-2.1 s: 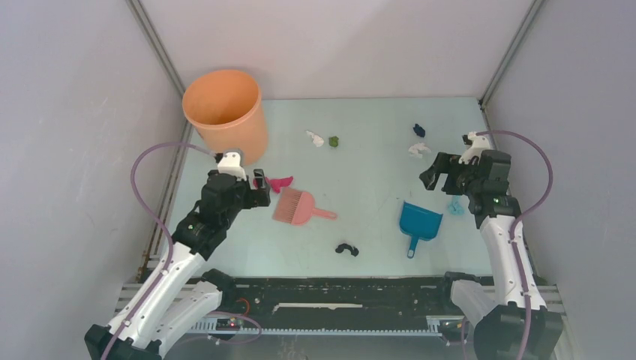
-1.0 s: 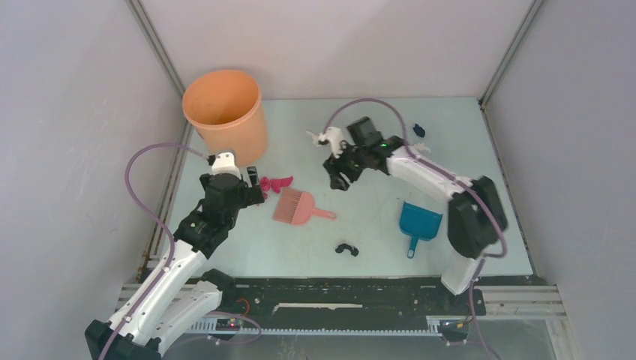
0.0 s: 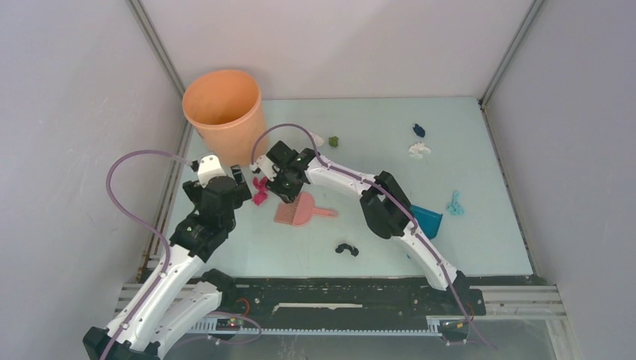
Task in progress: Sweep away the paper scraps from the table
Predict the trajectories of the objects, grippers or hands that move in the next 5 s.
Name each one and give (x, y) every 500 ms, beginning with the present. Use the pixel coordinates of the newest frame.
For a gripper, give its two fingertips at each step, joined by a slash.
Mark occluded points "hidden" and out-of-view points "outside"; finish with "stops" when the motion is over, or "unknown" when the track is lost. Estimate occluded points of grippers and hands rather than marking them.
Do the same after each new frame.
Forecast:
pink hand brush: (300, 208) (308, 214) (328, 188) (332, 180) (329, 179) (324, 188) (320, 203) (304, 176) (300, 172) (301, 172) (319, 172)
robot's left gripper: (208, 191)/(238, 181) (210, 190)/(240, 179) (251, 179)/(277, 179) (300, 184)/(317, 187) (321, 187)/(325, 188) (314, 196)/(314, 196) (311, 210)/(311, 210) (299, 190)/(299, 190) (295, 186)/(295, 186) (297, 187)/(296, 187) (313, 196)/(315, 189)
robot's right gripper: (288, 200)/(292, 192) (301, 197)/(301, 197) (333, 156)/(333, 156) (335, 158)/(335, 158) (337, 160)/(337, 160) (349, 173)/(356, 166) (359, 200)/(367, 188) (353, 199)/(356, 197) (342, 202)/(344, 203) (339, 206)/(340, 205) (356, 200)/(356, 200)

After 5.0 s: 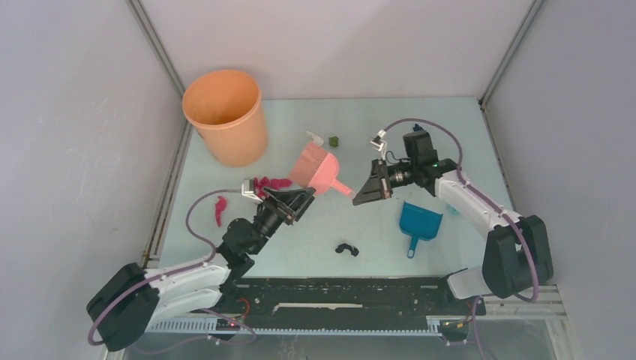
pink hand brush: (318, 170) (338, 217) (333, 248) (333, 252) (342, 256) (346, 256) (349, 257) (353, 249) (375, 214) (418, 183) (429, 179)
robot's left gripper: (313, 195)/(313, 188) (286, 181)/(306, 192) (317, 217)/(331, 239) (332, 245)/(332, 245) (342, 254)/(342, 254) (342, 244)/(342, 244) (345, 244)/(345, 244) (346, 244)/(346, 244) (339, 229)/(350, 237) (378, 236)/(397, 247) (406, 246)/(426, 259)
robot's right gripper: (354, 201)/(354, 201) (378, 234)/(378, 234) (377, 255)/(377, 255) (378, 255)/(378, 254) (374, 242)/(373, 233) (375, 245)/(373, 236) (375, 242)/(374, 238) (376, 236)/(376, 236) (403, 206)/(403, 206) (438, 188)/(438, 188) (448, 185)/(448, 185)

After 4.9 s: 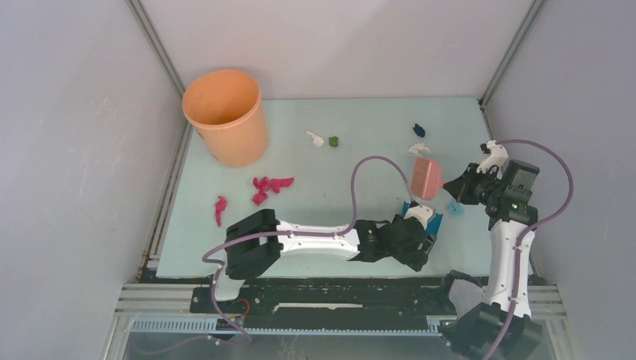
pink hand brush: (429, 179) (429, 179) (429, 179) (429, 179) (431, 178) (437, 170) (431, 168) (376, 224) (360, 219) (322, 195) (261, 202)
blue dustpan: (419, 225) (419, 225) (419, 225) (419, 225) (421, 223) (404, 217) (348, 207) (305, 206) (274, 204) (247, 195) (236, 186)
black paper scrap: hidden hidden hidden hidden hidden hidden (347, 249) hidden (353, 212) (328, 211) (311, 211)
robot's left gripper: (405, 246)/(425, 259) (403, 251)/(418, 261) (412, 249)/(425, 257) (407, 248)/(419, 255) (410, 248)/(413, 251) (381, 242)/(384, 245) (324, 235)/(328, 238) (283, 241)/(288, 242) (263, 243)/(267, 244) (239, 230)/(243, 230) (233, 226)/(237, 226)
robot's right gripper: (448, 185)/(448, 185) (449, 185)/(449, 185) (448, 185)/(448, 185) (448, 185)/(448, 185) (449, 185)/(449, 185) (460, 177)/(460, 177) (452, 175)/(452, 175) (380, 226)/(380, 226) (377, 210)/(377, 210) (347, 180)/(347, 180) (277, 182)/(277, 182)

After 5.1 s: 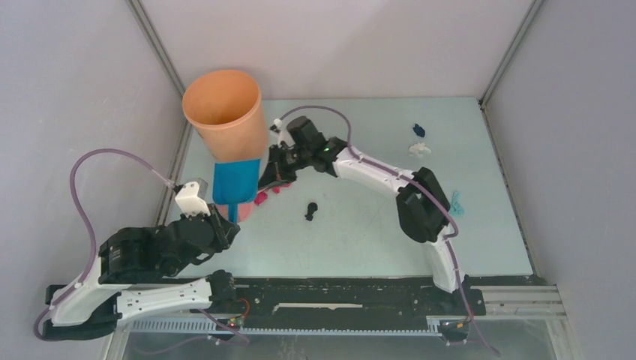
pink hand brush: (245, 207) (264, 205) (282, 204) (326, 204) (358, 192) (377, 176) (357, 195) (345, 218) (431, 194) (483, 195) (441, 200)
blue dustpan: (236, 185) (239, 188) (243, 192) (252, 196) (277, 214) (302, 236) (322, 247) (334, 245) (358, 246) (375, 251) (378, 252)
black paper scrap: (311, 211) (311, 211) (311, 211) hidden (345, 219) (348, 219) (348, 219) (340, 244) (359, 250) (379, 255) (383, 256)
light blue paper scrap: (455, 205) hidden hidden hidden (455, 205) (455, 205) hidden (455, 205) (455, 205) (454, 205) (434, 218)
magenta paper scrap: (260, 198) (271, 193) (281, 189) (314, 183) stops
magenta paper scrap: (281, 183) (285, 178) (289, 174) stops
robot's left gripper: (235, 226)/(238, 225) (236, 232)/(240, 232) (240, 232)/(244, 232) (244, 235)/(248, 235) (262, 251)/(266, 252) (277, 262)/(281, 264) (295, 268)/(298, 270) (306, 264)/(309, 266) (327, 259)/(329, 262) (344, 258)/(346, 262) (343, 259)/(344, 262)
robot's right gripper: (259, 188)/(259, 188) (236, 196)/(236, 196) (270, 201)/(270, 201) (344, 197)/(344, 197) (387, 175)/(387, 175) (390, 170)/(390, 170) (363, 187)/(363, 187) (353, 206)/(353, 206) (451, 173)/(451, 173) (497, 189)/(497, 189) (435, 194)/(435, 194)

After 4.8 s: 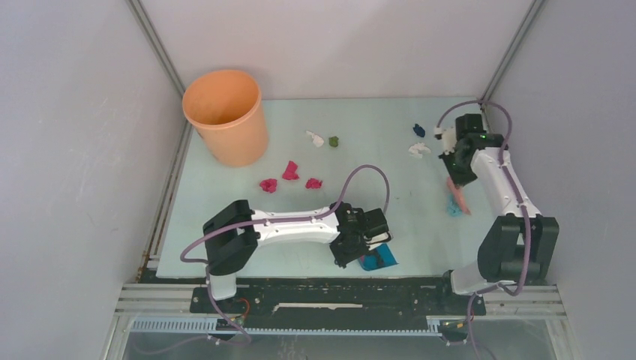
pink hand brush: (458, 193) (413, 211) (398, 196) (373, 166) (335, 161) (326, 180) (330, 200) (337, 195) (345, 176) (333, 193) (350, 183)
blue dustpan: (374, 255) (386, 248) (373, 233) (331, 228) (309, 235) (305, 235) (309, 233) (308, 234) (305, 248) (320, 244) (329, 234)
black paper scrap: (378, 259) (390, 252) (378, 238) hidden hidden hidden hidden hidden (309, 251) (324, 246) (334, 235)
light blue paper scrap: (453, 206) (404, 238) hidden hidden hidden hidden hidden hidden hidden hidden hidden
magenta paper scrap: (314, 183) (314, 183) (314, 183) (314, 183) (314, 183) (314, 183) hidden hidden (329, 212) hidden hidden
robot's left gripper: (339, 261)/(341, 264) (356, 255)/(357, 258) (341, 247)/(344, 251) (306, 255)/(309, 257) (284, 266)/(288, 267) (285, 265)/(289, 266) (287, 263)/(290, 265) (282, 260)/(286, 261) (273, 274)/(276, 276) (293, 266)/(296, 268) (298, 258)/(301, 260)
robot's right gripper: (458, 186)/(458, 186) (409, 208)/(409, 208) (419, 185)/(419, 185) (385, 156)/(385, 156) (336, 146)/(336, 146) (327, 178)/(327, 178) (332, 200)/(332, 200) (351, 177)/(351, 177) (351, 167)/(351, 167) (331, 196)/(331, 196) (364, 168)/(364, 168)

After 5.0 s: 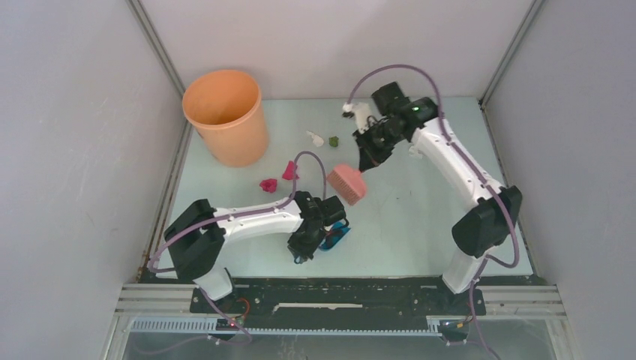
pink hand brush: (349, 182) (366, 195) (377, 203) (378, 205) (380, 202) (383, 200) (383, 202) (367, 171) (349, 170) (353, 172) (362, 178)
blue dustpan: (329, 236) (322, 193) (312, 146) (280, 95) (228, 69) (224, 58) (256, 61) (258, 174) (277, 217) (297, 234) (308, 233)
black paper scrap: (334, 238) (328, 193) (318, 146) (289, 93) (223, 72) hidden hidden hidden hidden hidden hidden
light blue paper scrap: hidden hidden (307, 156) (280, 108) (229, 81) hidden hidden hidden hidden hidden hidden
long magenta paper scrap: hidden hidden (308, 144) (277, 96) hidden hidden hidden hidden hidden hidden hidden
robot's left gripper: (298, 258)/(301, 260) (299, 231)/(302, 233) (294, 182)/(298, 183) (285, 137)/(288, 136) (257, 90)/(256, 87) (251, 75)/(249, 73) (282, 96)/(282, 94) (258, 217)/(262, 216) (252, 254)/(256, 254) (281, 263)/(285, 264) (287, 261)/(297, 264)
robot's right gripper: (363, 168)/(363, 168) (402, 185)/(402, 185) (397, 195)/(397, 195) (397, 197)/(397, 197) (401, 195)/(401, 195) (405, 194)/(405, 194) (404, 195)/(404, 195) (384, 163)/(384, 163) (343, 150)/(343, 150) (371, 167)/(371, 167) (377, 173)/(377, 173)

